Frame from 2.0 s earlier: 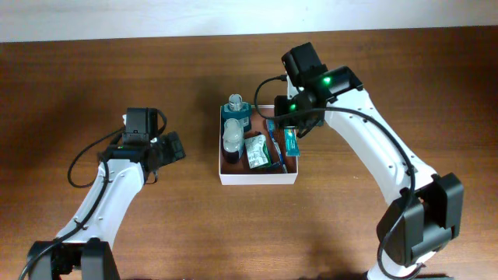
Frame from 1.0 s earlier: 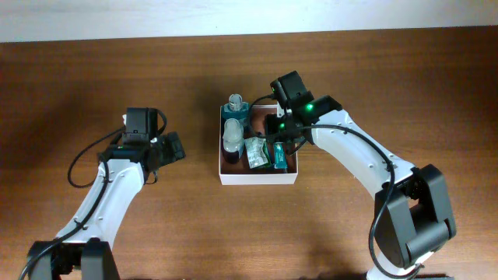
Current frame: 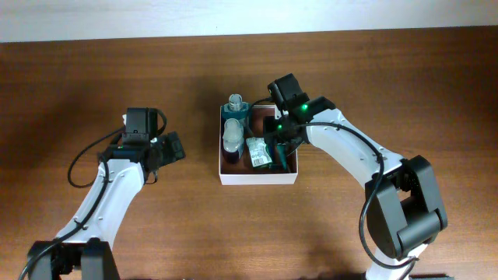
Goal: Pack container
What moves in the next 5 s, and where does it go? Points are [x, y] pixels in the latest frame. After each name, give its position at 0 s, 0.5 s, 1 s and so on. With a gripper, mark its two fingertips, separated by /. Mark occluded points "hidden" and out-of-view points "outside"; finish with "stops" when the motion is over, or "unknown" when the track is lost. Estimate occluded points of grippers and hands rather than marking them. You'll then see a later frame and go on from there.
robot's right gripper: [267, 137]/[276, 137] [264, 129]/[273, 128] [301, 102]/[333, 103] [308, 102]/[344, 104] [308, 102]/[344, 104] [320, 94]/[360, 94] [386, 158]/[442, 143] [395, 243]/[448, 222] [363, 203]/[409, 189] [349, 175]/[396, 159] [338, 172]/[381, 158]

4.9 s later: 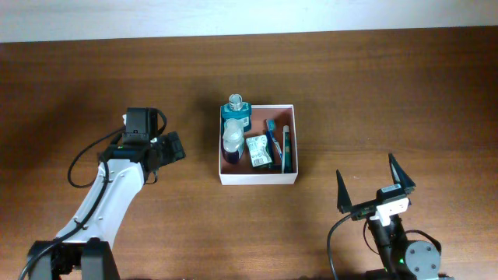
robot's left gripper: [139, 160]/[174, 147] [139, 160]/[174, 147] [139, 160]/[174, 147] [139, 160]/[175, 147] [139, 159]/[174, 147] [126, 136]/[169, 124] [80, 202]/[129, 192] [82, 239]/[129, 225] [90, 200]/[133, 186] [113, 173]/[156, 168] [122, 176]/[165, 174]

